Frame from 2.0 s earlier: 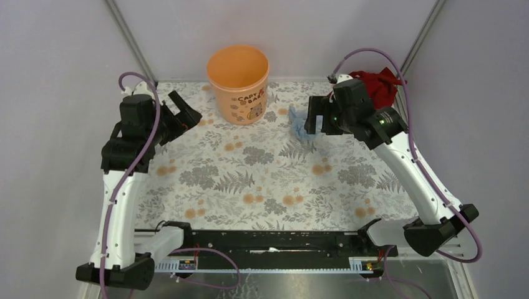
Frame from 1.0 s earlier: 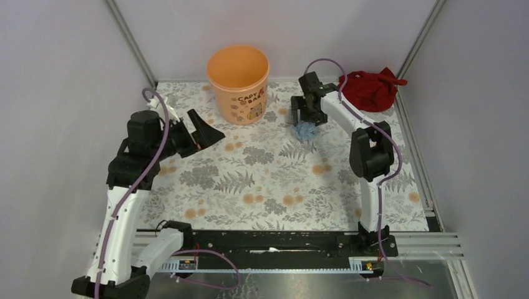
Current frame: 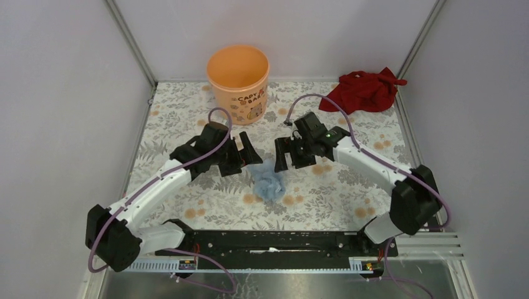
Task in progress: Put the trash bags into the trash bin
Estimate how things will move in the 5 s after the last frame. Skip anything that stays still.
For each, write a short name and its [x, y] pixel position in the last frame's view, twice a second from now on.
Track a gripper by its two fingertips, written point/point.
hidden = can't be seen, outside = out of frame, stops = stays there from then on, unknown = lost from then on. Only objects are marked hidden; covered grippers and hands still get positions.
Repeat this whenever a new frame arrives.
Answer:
light blue plastic trash bag: [269, 179] [269, 179] [269, 179] [268, 172] [267, 153] [259, 162] [269, 169] [273, 179] [274, 181] stops
robot's left gripper: [242, 170]/[262, 161] [241, 176]/[257, 161] [243, 177]/[258, 161] [252, 168]/[259, 162] [242, 133]/[242, 133] [238, 148]/[238, 148] [255, 166]/[255, 166] [255, 174]/[255, 174] [255, 176]/[255, 176] [239, 169]/[255, 168] [231, 166]/[251, 167]
robot's right gripper: [276, 170]/[295, 167] [287, 153]/[304, 161] [282, 162]/[293, 171] [282, 163]/[282, 163] [302, 153]/[302, 153] [308, 154]/[314, 155] [291, 154]/[311, 156] [284, 163]/[301, 163] [287, 179]/[300, 180] [291, 176]/[291, 176] [292, 176]/[292, 176]

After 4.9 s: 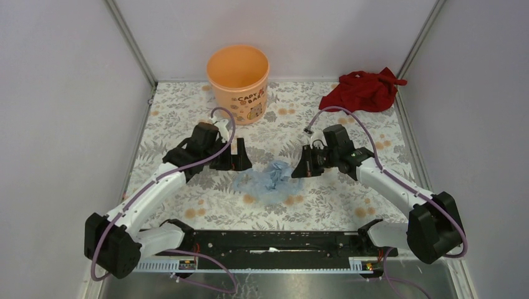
light blue plastic trash bag: [270, 183] [276, 185] [283, 170] [306, 117] [300, 140] [294, 124] [289, 81] [285, 117] [286, 165] [287, 166] [288, 160]
robot's left gripper: [231, 164]/[251, 165] [240, 190]/[254, 187] [253, 179]/[253, 179] [285, 111]/[285, 111] [261, 181]/[261, 181] [259, 108]/[259, 108] [270, 88]/[270, 88] [243, 172]/[243, 172] [248, 174]/[267, 175] [264, 194]/[270, 195] [265, 187]/[265, 188]
robot's right gripper: [292, 176]/[292, 176] [293, 175]/[293, 175] [299, 177]/[299, 177] [323, 87]/[323, 87] [318, 179]/[318, 179] [318, 112]/[318, 112] [302, 81]/[302, 81] [312, 153]/[312, 153] [313, 164]/[313, 164] [313, 169]/[317, 168] [294, 161]/[312, 155]

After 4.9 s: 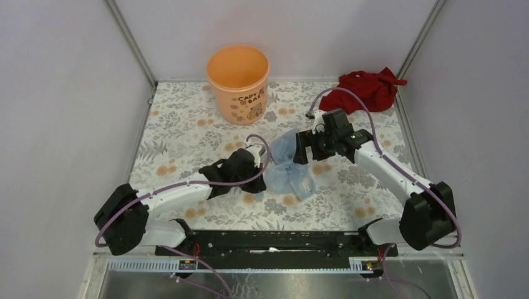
light blue plastic trash bag: [288, 166] [291, 119] [294, 73] [301, 143] [290, 143] [301, 84] [302, 100] [291, 122] [295, 143] [293, 154] [289, 155]
robot's left gripper: [265, 187]/[265, 188] [263, 188]/[263, 188] [305, 94]/[305, 94] [271, 135]/[271, 135] [275, 137]/[275, 137] [294, 79]/[294, 79] [271, 150]/[271, 150] [281, 115]/[281, 115] [280, 137]/[280, 137] [258, 165]/[258, 165] [257, 167]/[257, 167]
robot's right gripper: [294, 161]/[313, 155] [292, 171]/[300, 168] [301, 69]/[301, 69] [317, 126]/[317, 126] [306, 138]/[306, 138] [328, 66]/[329, 66] [306, 142]/[306, 142] [317, 109]/[317, 109] [296, 135]/[310, 132] [306, 170]/[328, 166] [302, 190]/[321, 191]

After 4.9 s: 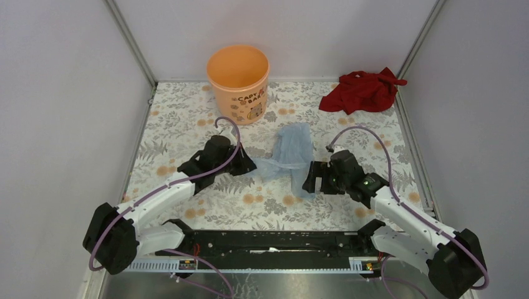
light blue plastic trash bag: [289, 159] [286, 132] [291, 103] [292, 131] [297, 148] [307, 130] [319, 89] [298, 121] [300, 79] [299, 118] [301, 85]
robot's left gripper: [256, 165]/[256, 165] [266, 121]/[266, 121] [261, 132]/[261, 132] [260, 138]/[260, 138] [246, 180]/[260, 179] [256, 183]/[267, 186] [293, 84]/[293, 84] [261, 153]/[261, 153] [289, 63]/[289, 63] [254, 174]/[254, 174] [269, 88]/[269, 88]
robot's right gripper: [303, 187]/[323, 188] [306, 119]/[306, 119] [313, 126]/[313, 126] [311, 143]/[311, 143] [320, 157]/[320, 157] [321, 159]/[321, 159] [327, 93]/[327, 93] [320, 135]/[320, 135] [356, 55]/[356, 55] [325, 175]/[325, 175] [334, 105]/[334, 105]

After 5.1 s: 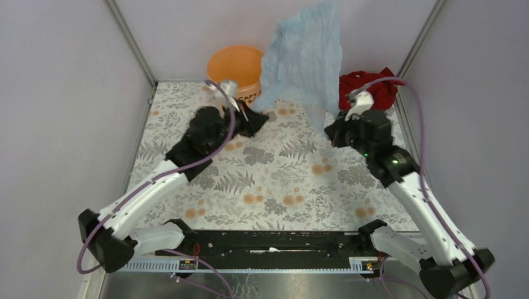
light blue plastic trash bag: [303, 64] [286, 155] [281, 150] [280, 155] [281, 153] [287, 152] [283, 148] [304, 152] [330, 156] [334, 138] [316, 93]
orange trash bin: [239, 85] [239, 85] [239, 85] [239, 85] [239, 85] [239, 85] [239, 85] [239, 85] [240, 85] [256, 90] [285, 129]
robot's left gripper: [268, 116]/[268, 116] [267, 149]/[267, 149] [248, 133]/[248, 133] [275, 150]/[275, 150] [295, 144]/[295, 144] [295, 140]/[295, 140] [285, 134]/[299, 135] [204, 89]/[225, 77] [213, 94]/[225, 85] [225, 94]/[226, 93] [250, 120]/[252, 120]
robot's right gripper: [325, 129]/[325, 129] [313, 144]/[313, 144] [327, 140]/[328, 140] [297, 148]/[303, 146] [281, 161]/[294, 153] [283, 159]/[299, 152] [292, 147]/[292, 147] [322, 152]/[322, 152] [337, 149]/[337, 149] [343, 124]/[343, 124] [318, 79]/[318, 79]

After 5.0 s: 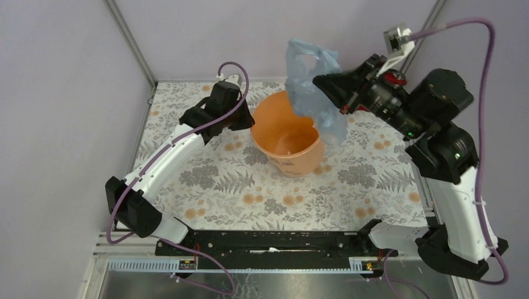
light blue plastic trash bag: [314, 89] [302, 105] [295, 114] [301, 119] [298, 113] [298, 116] [300, 112] [300, 114] stops
robot's left gripper: [251, 121]/[252, 121] [254, 123]/[255, 123] [255, 123]/[256, 123] [242, 116]/[264, 117] [271, 92]/[285, 88] [297, 77]/[305, 70] [295, 65]/[295, 65] [294, 76]/[294, 76] [290, 79]/[290, 79] [283, 79]/[283, 79] [269, 95]/[269, 95]
robot's right gripper: [314, 77]/[314, 77] [298, 96]/[298, 96] [299, 95]/[299, 95] [310, 107]/[310, 107] [297, 93]/[297, 93] [297, 92]/[297, 92] [300, 105]/[325, 97] [308, 96]/[334, 97] [318, 92]/[347, 93] [344, 95]/[366, 103] [344, 111]/[346, 112]

